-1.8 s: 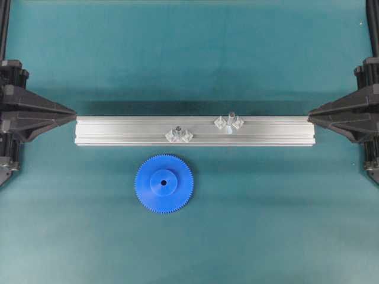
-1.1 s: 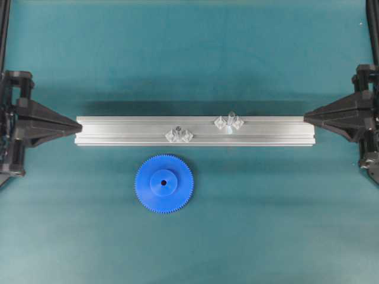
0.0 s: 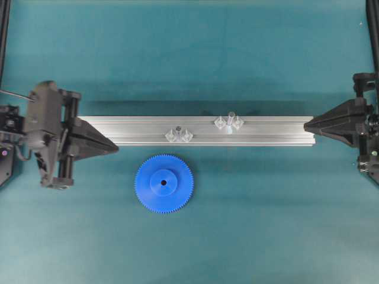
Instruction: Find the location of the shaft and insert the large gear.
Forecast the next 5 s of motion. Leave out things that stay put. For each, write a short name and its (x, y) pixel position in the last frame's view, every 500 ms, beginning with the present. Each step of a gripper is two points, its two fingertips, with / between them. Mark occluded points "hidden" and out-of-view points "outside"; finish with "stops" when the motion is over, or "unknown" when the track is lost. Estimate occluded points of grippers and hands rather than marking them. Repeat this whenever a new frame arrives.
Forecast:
robot's left gripper: (113, 149)/(113, 151) (133, 162)/(132, 163) (146, 171)/(145, 173) (161, 176)/(161, 177) (169, 185)/(169, 186) (167, 185)/(167, 186) (164, 185)/(164, 186) (170, 167)/(166, 204) (172, 165)/(168, 203) stops

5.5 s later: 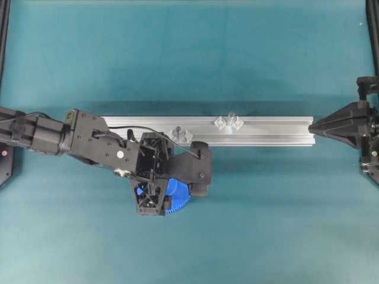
large blue gear: (164, 183) (164, 183) (166, 183) (171, 181) (180, 177) (190, 163) (203, 144) (222, 129) (235, 119) (236, 115) (233, 114)
robot's left gripper: (172, 166)/(169, 203) (171, 167)/(168, 202) (171, 170)/(168, 199) (177, 168)/(175, 197) (188, 164)/(182, 194) (201, 146)/(194, 178) (216, 124)/(207, 156) (231, 111)/(221, 142) (245, 103)/(235, 133) (247, 101)/(238, 130) (242, 98)/(233, 127)
robot's right gripper: (311, 125)/(311, 125) (311, 125)/(311, 125) (312, 125)/(312, 125) (313, 124)/(313, 124) (313, 124)/(313, 124) (313, 124)/(313, 124) (313, 124)/(313, 124) (313, 124)/(313, 124) (316, 121)/(316, 121) stops

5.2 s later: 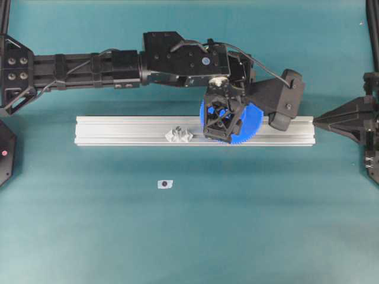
robot's left gripper: (240, 98)/(231, 126) (239, 94)/(230, 122) (239, 94)/(230, 122) (241, 95)/(231, 128) (244, 93)/(233, 127) (243, 93)/(233, 127) (243, 94)/(232, 128) (242, 94)/(233, 128) (240, 91)/(233, 126) (242, 91)/(235, 128) (239, 90)/(234, 129)

